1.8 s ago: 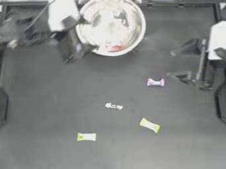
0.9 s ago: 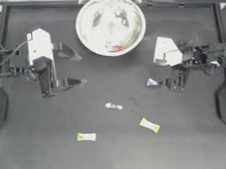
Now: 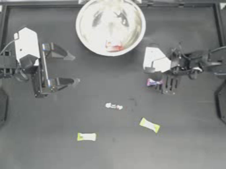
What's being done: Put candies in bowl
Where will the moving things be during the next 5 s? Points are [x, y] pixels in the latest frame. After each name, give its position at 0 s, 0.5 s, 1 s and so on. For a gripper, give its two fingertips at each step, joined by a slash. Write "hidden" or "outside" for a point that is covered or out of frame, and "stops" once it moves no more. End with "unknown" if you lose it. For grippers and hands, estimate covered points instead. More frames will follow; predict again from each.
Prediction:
purple and white candy: [156, 83] [156, 83] [156, 83] [154, 86] [153, 83] [143, 56] [129, 33] hidden [123, 28] stops
left gripper: [75, 58]/[80, 80] [75, 58]/[80, 81] [75, 59]/[80, 81] [75, 59]/[80, 81] [74, 60]/[80, 82] [74, 60]/[79, 82] [74, 61]/[79, 83] [74, 61]/[79, 83] [75, 62]/[80, 84] [75, 71]/[78, 93] [75, 82]/[76, 105]
right gripper: [153, 70]/[152, 88] [153, 72]/[152, 89] [153, 76]/[152, 89] [153, 83]/[152, 89] [152, 81]/[152, 86] [142, 54]/[141, 59] [128, 32]/[127, 36] [120, 20]/[116, 30] [119, 10]/[112, 26] [128, 18]/[121, 39] [141, 36]/[136, 62]

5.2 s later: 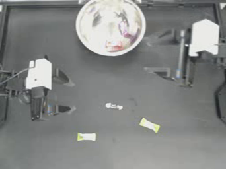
left gripper: [75, 85]/[76, 108] [78, 98]/[78, 120] [82, 112]/[82, 132] [86, 122]/[85, 142] [87, 128]/[86, 144] [88, 131]/[87, 144] [89, 133]/[88, 142] [89, 134]/[89, 140] [89, 135]/[89, 139] [90, 135]/[89, 140] [90, 124]/[90, 128]
right gripper: [146, 42]/[144, 69] [164, 48]/[161, 73] [174, 51]/[171, 75] stops

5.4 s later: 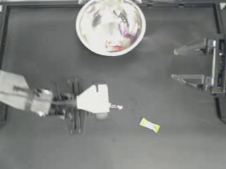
green and white candy: hidden [96, 61] [96, 24] [104, 34] [111, 44] [113, 47] stops
left gripper: [91, 106]/[91, 110] [97, 60]/[97, 65] [98, 21]/[99, 25] [101, 18]/[104, 25] [105, 15]/[109, 24] [100, 12]/[107, 26] [85, 24]/[93, 47] [74, 42]/[80, 66] [68, 56]/[72, 79] [65, 57]/[69, 80] [64, 58]/[68, 81]
right gripper: [174, 52]/[171, 76] [169, 54]/[167, 77] [163, 56]/[160, 79] [162, 56]/[159, 79] [161, 57]/[158, 80] [161, 58]/[158, 80] [162, 58]/[159, 81] [166, 65]/[163, 86] [170, 77]/[167, 96] [167, 93]/[163, 113] [158, 105]/[154, 123]

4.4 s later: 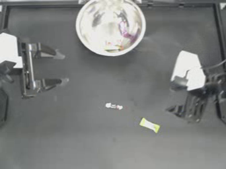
green and white candy: [150, 126] [150, 126] [150, 126] [150, 126] [150, 126] [150, 126] [149, 128] [148, 118] [144, 92] [135, 50] [123, 15]
left gripper: [65, 57]/[69, 80] [64, 58]/[68, 81] [64, 59]/[68, 82] [64, 59]/[68, 82] [64, 59]/[68, 82] [64, 59]/[68, 82] [64, 60]/[68, 82] [64, 60]/[68, 82] [63, 61]/[67, 83] stops
right gripper: [170, 90]/[166, 110] [161, 102]/[156, 120] [152, 113]/[147, 131] [149, 118]/[145, 133] [148, 120]/[144, 133] [148, 122]/[145, 132] [148, 125]/[146, 130] [147, 115]/[146, 120] [145, 90]/[144, 95] [136, 47]/[133, 51] [123, 13]/[120, 17]

